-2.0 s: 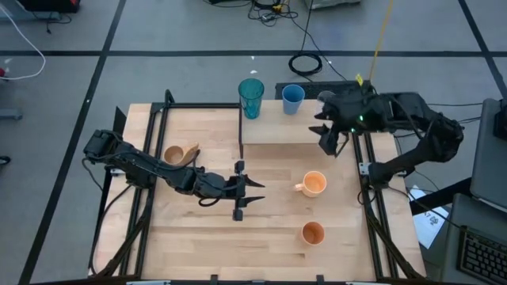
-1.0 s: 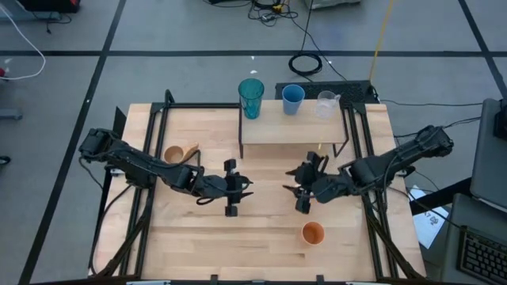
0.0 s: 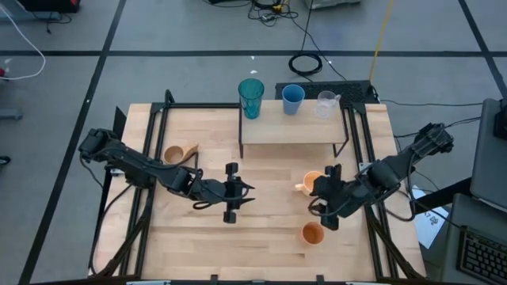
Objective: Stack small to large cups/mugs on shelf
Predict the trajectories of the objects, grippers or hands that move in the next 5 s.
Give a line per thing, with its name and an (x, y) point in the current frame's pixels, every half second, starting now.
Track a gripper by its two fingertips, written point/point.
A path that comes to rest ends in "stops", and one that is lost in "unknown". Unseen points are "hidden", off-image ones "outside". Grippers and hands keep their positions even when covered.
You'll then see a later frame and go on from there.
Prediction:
salmon pink plastic cup: (313, 233) (313, 233) (313, 233) hidden hidden hidden (312, 220) (313, 206) (313, 189) (306, 180) (302, 173)
robot's right gripper: (309, 208)/(310, 197) (315, 224)/(318, 212) (314, 231)/(316, 218) (309, 227)/(311, 215) (313, 225)/(314, 217) (313, 221)/(313, 220) (314, 212)/(314, 212) (318, 198)/(318, 198) (315, 181)/(315, 181) (311, 170)/(311, 170) (309, 163)/(309, 163)

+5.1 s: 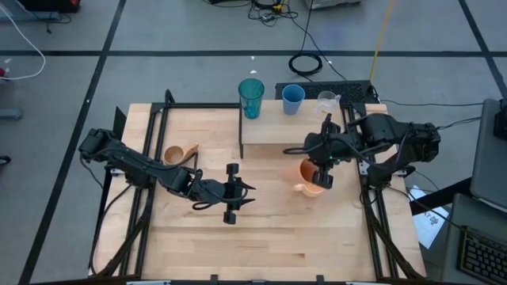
salmon pink plastic cup: (301, 171) (296, 167) (291, 162) (289, 162) (287, 164) (286, 161) (279, 161) (271, 160) (268, 159) (266, 161) (265, 165)
robot's left gripper: (256, 189)/(255, 199) (254, 186)/(254, 196) (254, 186)/(254, 196) (254, 186)/(254, 196) (256, 188)/(256, 197) (256, 184)/(256, 194) (257, 173)/(260, 188) (252, 149)/(260, 171) (257, 141)/(263, 164) (258, 148)/(262, 164) (259, 151)/(262, 168)
robot's right gripper: (309, 160)/(309, 160) (301, 156)/(301, 156) (300, 153)/(300, 153) (300, 153)/(300, 153) (300, 153)/(300, 153) (300, 153)/(300, 153) (293, 150)/(293, 150) (286, 151)/(286, 151) (279, 151)/(279, 151) (278, 152)/(278, 151) (272, 156)/(275, 146)

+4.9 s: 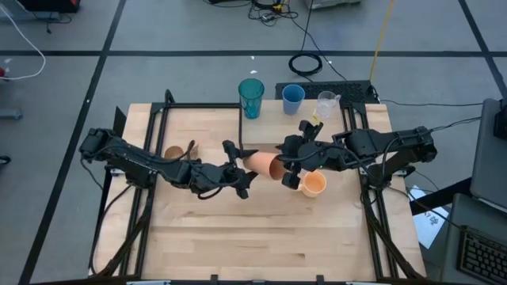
salmon pink plastic cup: (265, 165) (265, 167) (259, 169) (262, 170) (264, 171) (266, 171) (266, 172) (266, 173) (270, 172) (267, 175) (265, 176)
robot's left gripper: (259, 151)/(262, 168) (259, 154)/(262, 171) (255, 157)/(257, 177) (264, 165)/(264, 185) (264, 167)/(263, 187) (266, 167)/(266, 186) (267, 168)/(266, 188) (267, 167)/(266, 190) (263, 164)/(263, 190) (234, 157)/(235, 184) (238, 158)/(235, 180)
robot's right gripper: (273, 155)/(276, 148) (286, 163)/(288, 142) (292, 178)/(294, 158) (290, 186)/(291, 164) (278, 182)/(279, 158) (264, 187)/(264, 162) (260, 185)/(260, 165) (260, 186)/(260, 165) (265, 185)/(264, 164) (265, 189)/(264, 169) (265, 190)/(264, 170)

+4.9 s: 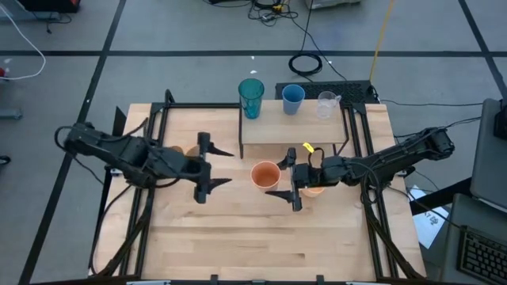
salmon pink plastic cup: (265, 176) (265, 176) (265, 177) (267, 173) (260, 171) (254, 153) (249, 130) (247, 121) (248, 121) stops
robot's left gripper: (234, 156)/(232, 179) (250, 175)/(239, 194) (261, 173)/(250, 186) (252, 181)/(252, 181) (245, 180)/(245, 180) (243, 165)/(243, 165) (244, 138)/(244, 138) (238, 127)/(238, 127) (241, 129)/(241, 129) (242, 128)/(242, 129) (244, 126)/(242, 130)
robot's right gripper: (265, 190)/(264, 170) (265, 191)/(264, 171) (265, 190)/(264, 171) (265, 190)/(264, 170) (268, 193)/(268, 168) (273, 192)/(277, 167) (275, 193)/(280, 169) stops

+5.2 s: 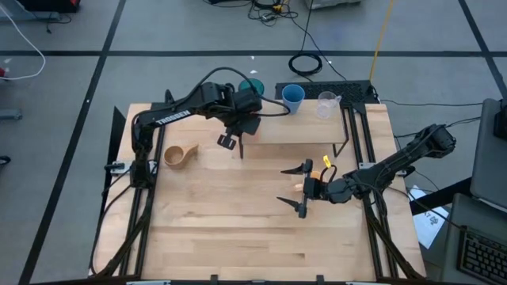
robot's left gripper: (245, 126)/(243, 130) (248, 121)/(244, 129) (250, 116)/(246, 127) (239, 108)/(236, 121) (223, 122)/(220, 136) (215, 129)/(215, 143) (203, 136)/(206, 148) (187, 142)/(191, 151) (174, 143)/(180, 151) (165, 143)/(172, 150) (163, 142)/(170, 149)

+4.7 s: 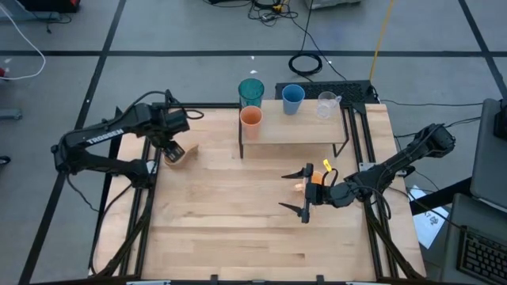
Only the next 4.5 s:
robot's left gripper: (163, 142)/(170, 149) (164, 142)/(171, 150) (170, 152)/(176, 159) (175, 154)/(181, 161) (174, 158)/(180, 165) (175, 158)/(181, 165) (175, 158)/(181, 166) (176, 160)/(183, 166) (183, 163)/(184, 164) (184, 163)/(185, 164)

